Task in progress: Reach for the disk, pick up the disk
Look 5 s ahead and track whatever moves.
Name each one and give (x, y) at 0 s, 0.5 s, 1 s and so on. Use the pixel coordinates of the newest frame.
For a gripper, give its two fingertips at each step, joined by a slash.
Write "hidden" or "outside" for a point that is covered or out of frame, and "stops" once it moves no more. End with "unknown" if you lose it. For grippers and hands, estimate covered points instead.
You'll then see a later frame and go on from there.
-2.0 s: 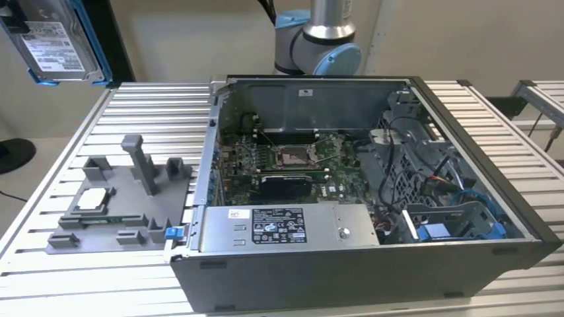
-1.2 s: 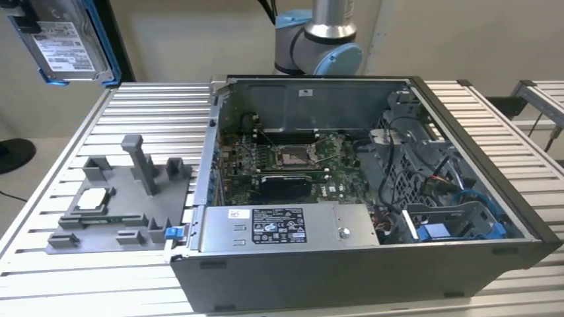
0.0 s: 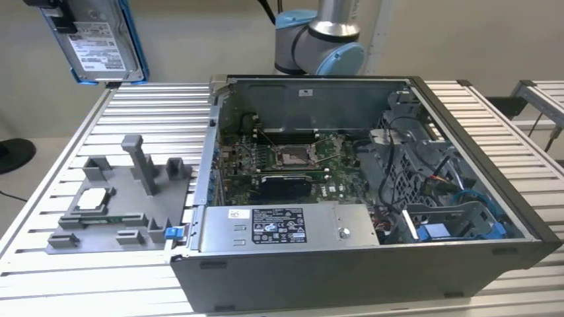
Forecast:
hard disk in blue caddy: (94, 33) (99, 33) (105, 33) (110, 33) (119, 33) (131, 33) (144, 33) (159, 33) (173, 33) (186, 33) (200, 33)
black two-finger gripper: (67, 33)/(74, 29) (73, 33)/(79, 29) (78, 33)/(85, 29) (84, 33)/(90, 29) (93, 33)/(99, 29) (105, 33)/(111, 29) (119, 33)/(125, 29) (136, 33)/(141, 29) (151, 33)/(156, 29) (165, 33)/(169, 29) (180, 33)/(183, 29)

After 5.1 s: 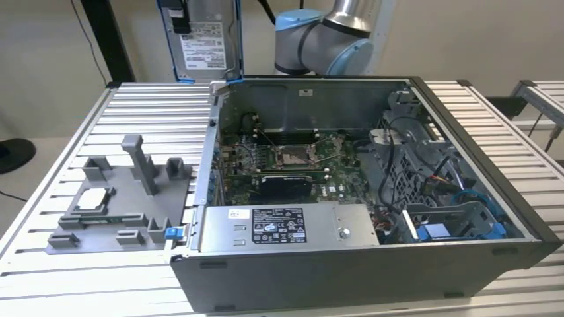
hard disk in blue caddy: (203, 33) (218, 33) (233, 33) (248, 33) (263, 33) (277, 33) (292, 32) (307, 32) (323, 32) (337, 32) (351, 32)
black two-finger gripper: (182, 33)/(186, 29) (198, 33)/(201, 29) (214, 33)/(217, 29) (230, 33)/(232, 29) (245, 33)/(247, 29) (260, 33)/(261, 29) (274, 33)/(275, 29) (290, 33)/(290, 29) (305, 33)/(304, 29) (320, 33)/(319, 29) (335, 33)/(334, 29)

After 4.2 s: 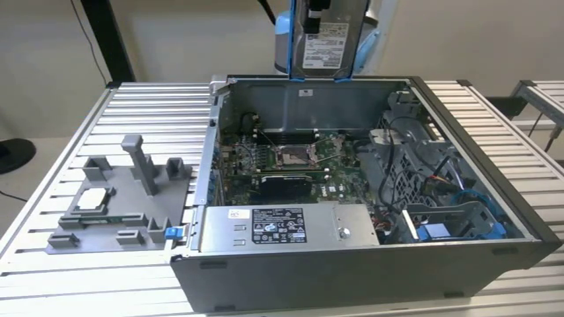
hard disk in blue caddy: (329, 32) (343, 32) (357, 32) (371, 32) (385, 31) (396, 31) (399, 31) (399, 31) (399, 31) (402, 33) (406, 36)
black two-finger gripper: (311, 33)/(310, 29) (326, 33)/(325, 29) (341, 33)/(339, 29) (356, 33)/(354, 29) (370, 33)/(367, 30) (382, 33)/(379, 30) (385, 33)/(382, 30) (385, 33)/(382, 30) (385, 33)/(382, 30) (387, 35)/(384, 32) (390, 39)/(387, 35)

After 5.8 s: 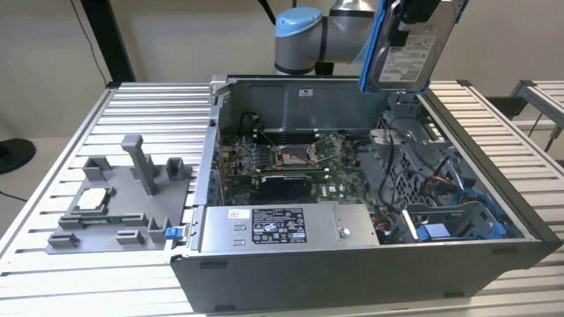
hard disk in blue caddy: (414, 43) (419, 47) (423, 51) (427, 55) (432, 60) (437, 64) (443, 68) (448, 72) (453, 77) (463, 85) (471, 92)
black two-finger gripper: (397, 46)/(394, 41) (402, 50)/(398, 46) (405, 55)/(401, 50) (409, 59)/(405, 55) (413, 64)/(409, 59) (418, 69)/(413, 64) (423, 74)/(418, 69) (427, 79)/(422, 74) (432, 85)/(426, 78) (440, 95)/(434, 88) (447, 103)/(441, 96)

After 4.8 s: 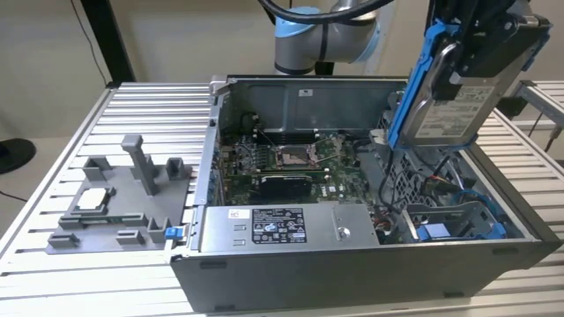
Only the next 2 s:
hard disk in blue caddy: (468, 89) (476, 96) (485, 104) (496, 114) (506, 123)
black two-finger gripper: (444, 100)/(438, 92) (452, 108)/(445, 100) (461, 117)/(454, 109) (474, 128)/(466, 119) (487, 138)/(477, 129)

